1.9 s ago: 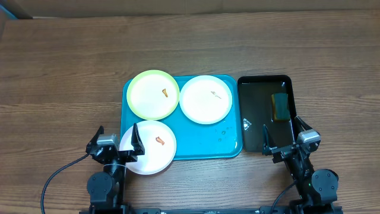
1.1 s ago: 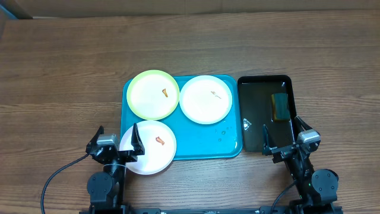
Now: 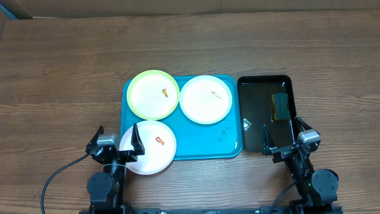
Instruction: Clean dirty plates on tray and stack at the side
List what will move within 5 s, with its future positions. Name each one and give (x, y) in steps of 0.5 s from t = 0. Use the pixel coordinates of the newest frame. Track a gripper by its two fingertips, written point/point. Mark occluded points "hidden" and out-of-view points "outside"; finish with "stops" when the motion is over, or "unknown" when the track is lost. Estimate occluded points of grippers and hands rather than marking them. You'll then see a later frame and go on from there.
robot's left gripper: (103, 127)/(134, 124) (103, 127)/(134, 124) (103, 127)/(134, 124) (103, 127)/(134, 124) (103, 127)/(134, 124) (109, 125)/(140, 125) (126, 105)/(156, 108) (173, 113)/(185, 111) (182, 114)/(195, 112) (180, 117)/(192, 114) (183, 117)/(192, 115)

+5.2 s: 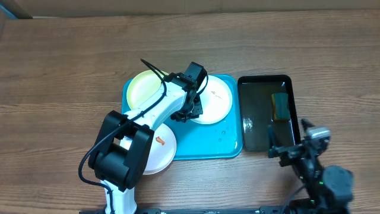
white plate: (205, 99) (212, 116) stops
green and yellow sponge: (280, 107) (280, 107) (280, 107) (280, 107) (280, 107) (279, 111) (277, 113) (275, 114) stops
robot's right gripper: (269, 127)/(300, 120) (271, 104)/(304, 101) (265, 105)/(284, 106) (274, 104)/(291, 106) (273, 110)/(284, 111) (267, 113)/(282, 116) (268, 117)/(279, 119) (263, 116)/(281, 119) (271, 124)/(272, 124) (264, 114)/(283, 118) (268, 108)/(284, 112)

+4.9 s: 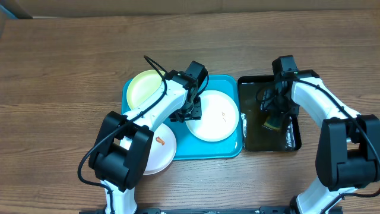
green and yellow sponge: (274, 117) (271, 114) (271, 115) (270, 115) (270, 115) (269, 116) (269, 117) (269, 113) (264, 109) (229, 109) (226, 108)
robot's left gripper: (179, 118)/(193, 117) (179, 118)/(194, 117) (180, 118)/(193, 117) (182, 118)/(192, 117) (181, 118)/(193, 117) (181, 117)/(194, 116) (183, 118)/(191, 117) (187, 118)/(187, 118) (184, 118)/(184, 118) stops
robot's right gripper: (267, 108)/(286, 113) (262, 106)/(280, 110) (264, 109)/(276, 112) (266, 110)/(274, 112) (264, 110)/(276, 113) (269, 113)/(271, 113) (269, 116)/(269, 116) (271, 107)/(271, 107) (266, 107)/(266, 107) (229, 105)/(229, 105) (227, 105)/(227, 105)

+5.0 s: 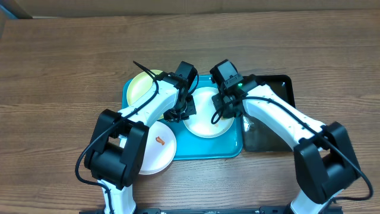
white plate: (208, 112) (208, 112) (208, 113) (208, 113) (209, 113) (209, 113) (209, 113) (210, 113) (209, 110) (205, 108) (211, 101)
green and yellow sponge: (226, 108) (225, 111) (229, 102) (232, 92) (252, 103) (268, 111) stops
robot's left gripper: (182, 118)/(183, 118) (182, 118)/(183, 118) (182, 118)/(182, 118) (182, 118)/(182, 118) (182, 118)/(182, 118) (182, 118)/(183, 118) (183, 117)/(183, 117) (183, 115)/(183, 115) (184, 112)/(184, 112) (181, 110)/(181, 110) (173, 99)/(173, 99)
robot's right gripper: (227, 105)/(227, 105) (224, 110)/(224, 110) (210, 120)/(210, 120) (234, 92)/(234, 92) (269, 105)/(271, 106) (258, 106)/(283, 111) (257, 104)/(283, 110) (257, 104)/(283, 110) (257, 100)/(282, 105) (312, 72)/(335, 90) (343, 78)/(364, 100)

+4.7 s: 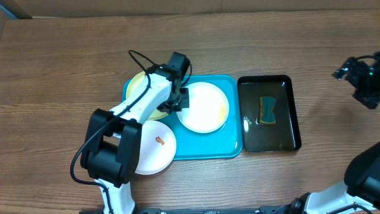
white plate: (202, 108) (216, 96) (229, 84) (252, 82) (277, 87) (283, 83) (285, 78) (260, 74) (187, 67) (90, 67) (71, 79)
robot's left gripper: (176, 108)/(176, 108) (175, 90)/(175, 90) (187, 66)/(187, 66) (224, 80)/(224, 80) (259, 87)/(259, 87) (267, 76)/(267, 76) (268, 70)/(268, 70) (253, 73)/(253, 73) (162, 56)/(162, 56) (52, 90)/(52, 90) (59, 96)/(59, 96)
robot's right gripper: (333, 76)/(355, 97) (343, 78)/(364, 100) stops

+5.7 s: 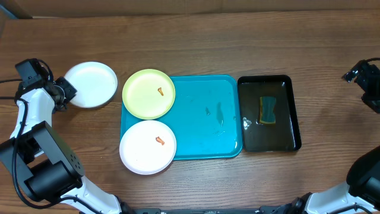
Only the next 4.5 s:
yellow-green plate: (148, 94) (148, 94) (148, 94) (148, 94) (153, 94) (171, 98) (195, 104) (204, 106) stops
robot's left gripper: (64, 98)/(71, 92) (83, 97)/(96, 86) (106, 87)/(115, 83) (112, 94)/(120, 91) (125, 99)/(131, 97) (145, 97)/(149, 96) (176, 102)/(182, 102) (176, 105)/(183, 105) (176, 110)/(178, 110) (177, 108)/(178, 108)
robot's right gripper: (343, 78)/(364, 100) (343, 78)/(364, 100) (343, 78)/(364, 100) (343, 78)/(364, 100) (343, 78)/(364, 100) (343, 78)/(364, 100) (343, 78)/(364, 100) (343, 78)/(364, 100) (344, 75)/(365, 97) (308, 79)/(325, 97)

